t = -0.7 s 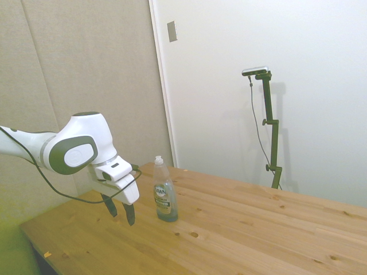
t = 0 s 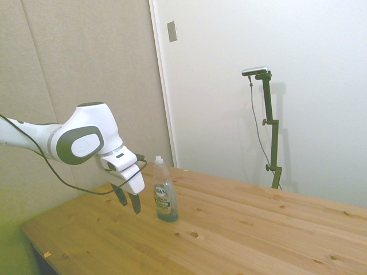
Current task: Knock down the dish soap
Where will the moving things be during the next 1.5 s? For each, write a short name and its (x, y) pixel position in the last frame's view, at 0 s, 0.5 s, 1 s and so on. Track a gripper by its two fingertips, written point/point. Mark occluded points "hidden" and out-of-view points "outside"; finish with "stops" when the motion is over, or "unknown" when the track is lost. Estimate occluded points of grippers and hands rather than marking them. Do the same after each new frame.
clear Dawn dish soap bottle: (165, 192) (165, 192) (165, 192) (178, 195)
robot gripper: (125, 205)/(138, 213) (140, 198)/(147, 202) (154, 196)/(156, 197) (165, 188)/(166, 189)

